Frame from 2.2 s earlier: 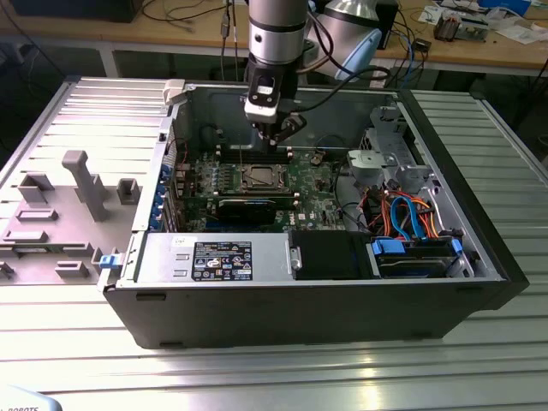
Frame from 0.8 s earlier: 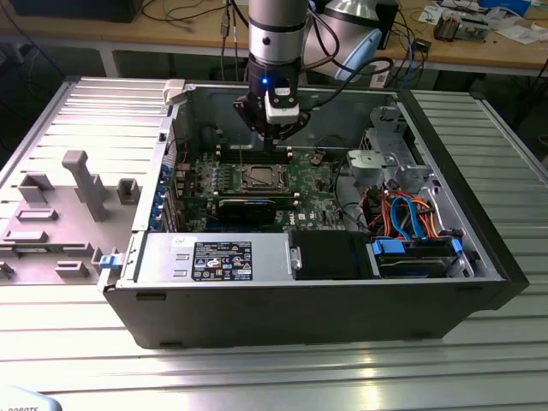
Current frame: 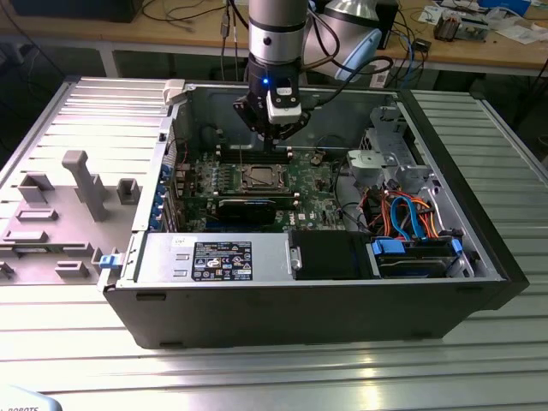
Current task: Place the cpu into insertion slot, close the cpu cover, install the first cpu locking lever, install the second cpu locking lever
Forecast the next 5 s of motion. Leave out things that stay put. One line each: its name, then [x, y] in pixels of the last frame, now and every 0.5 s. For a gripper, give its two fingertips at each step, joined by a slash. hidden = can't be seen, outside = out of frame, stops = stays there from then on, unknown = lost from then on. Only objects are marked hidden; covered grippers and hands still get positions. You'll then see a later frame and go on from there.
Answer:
gripper: [269, 152]/[269, 152] [269, 152]/[269, 152] [269, 152]/[269, 152] [269, 152]/[269, 152] [269, 152]/[269, 152] [268, 152]/[267, 152] [261, 152]/[261, 152] [253, 152]/[252, 152] [246, 152]/[246, 152] [240, 151]/[240, 151] [234, 151]/[234, 151]

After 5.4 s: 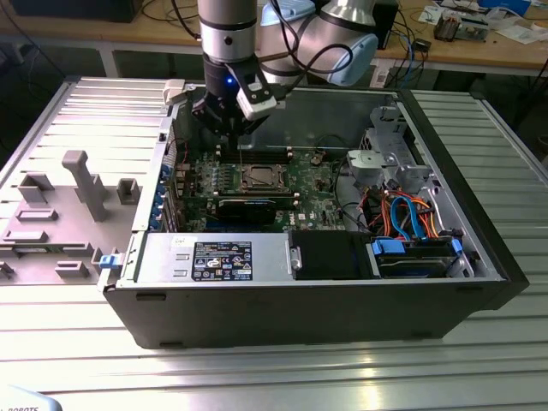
metal cpu locking lever: [241, 155] [241, 155] [241, 155] [241, 155] [241, 155] [241, 155] [241, 155] [241, 155] [250, 155] [257, 156] [258, 156]
gripper: [234, 150]/[233, 150] [234, 149]/[233, 149] [234, 148]/[233, 148] [233, 147]/[233, 147] [233, 145]/[233, 145] [233, 143]/[233, 143] [234, 142]/[233, 142] [235, 142]/[235, 142] [242, 143]/[242, 143] stops

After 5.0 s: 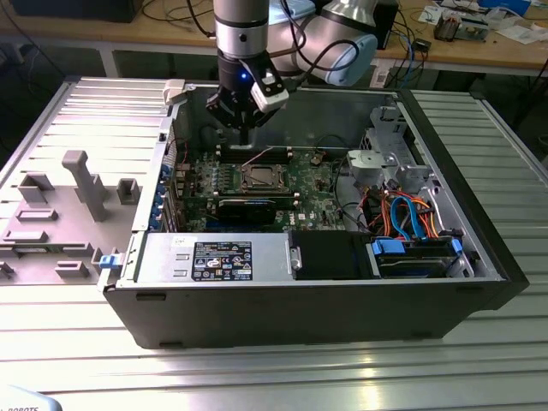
gripper: [245, 143]/[244, 143] [246, 143]/[246, 143] [249, 145]/[249, 145] [253, 147]/[252, 147] [255, 148]/[255, 148] [256, 149]/[255, 149] [258, 150]/[258, 150] [259, 151]/[259, 151] [261, 151]/[261, 151] [263, 152]/[262, 152] [265, 154]/[264, 154]

